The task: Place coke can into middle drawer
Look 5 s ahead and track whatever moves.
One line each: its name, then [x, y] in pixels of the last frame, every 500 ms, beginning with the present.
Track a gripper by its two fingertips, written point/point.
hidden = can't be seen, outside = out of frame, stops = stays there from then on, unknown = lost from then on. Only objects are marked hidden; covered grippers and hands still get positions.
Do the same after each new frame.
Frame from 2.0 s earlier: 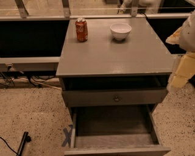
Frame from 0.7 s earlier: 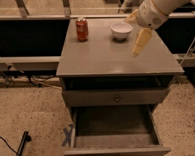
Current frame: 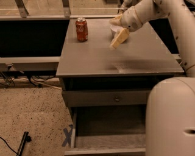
robot gripper: [111, 49]/[109, 21] [99, 31]/[105, 8] [86, 23]/[97, 2] [77, 22]/[90, 2] [75, 27]/[88, 10] [74, 32]/[88, 14] [77, 34]/[92, 14] [78, 35]/[95, 14] [78, 33]/[97, 13] [79, 30]/[99, 10] [76, 29]/[96, 11]

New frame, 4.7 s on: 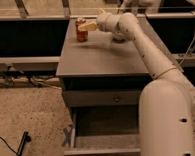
red coke can: [82, 30] [82, 30] [81, 30] [81, 30] [80, 28] [84, 23] [96, 13] [105, 3] [106, 2] [105, 6] [115, 26]
robot gripper: [79, 28]/[100, 9] [75, 29]/[94, 12] [74, 29]/[89, 15] [73, 27]/[82, 18] [73, 25]/[80, 17] [76, 19]/[84, 13] [87, 8]/[96, 5] [96, 0]/[105, 0] [96, 1]/[106, 0] [94, 2]/[107, 0] [105, 24]/[120, 12]

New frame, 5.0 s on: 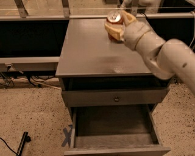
red coke can: [115, 26] [124, 45] [126, 51] [131, 48] [136, 43] [142, 37] [148, 32] [146, 32] [144, 37] [144, 50] [143, 71]
robot gripper: [105, 24]/[120, 12] [115, 44]/[129, 33] [117, 51]/[132, 40] [122, 46]/[137, 36] [128, 41]/[144, 31] [135, 36]/[150, 25] [141, 31]/[156, 19] [140, 32]/[154, 19] [138, 39]/[150, 24] [139, 53]/[147, 36] [140, 76]/[143, 57]

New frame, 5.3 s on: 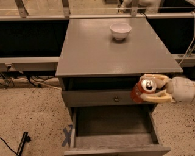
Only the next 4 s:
red coke can: [143, 90] [144, 100] [142, 100] [149, 117] [154, 128] [151, 131] [147, 131] stops
robot gripper: [141, 96]/[142, 77] [142, 106]/[142, 87] [140, 106]/[140, 88] [147, 122]/[146, 105] [151, 133]/[150, 118] [148, 136]/[147, 122] [144, 135]/[144, 122] [144, 136]/[144, 123] [143, 136]/[143, 122]

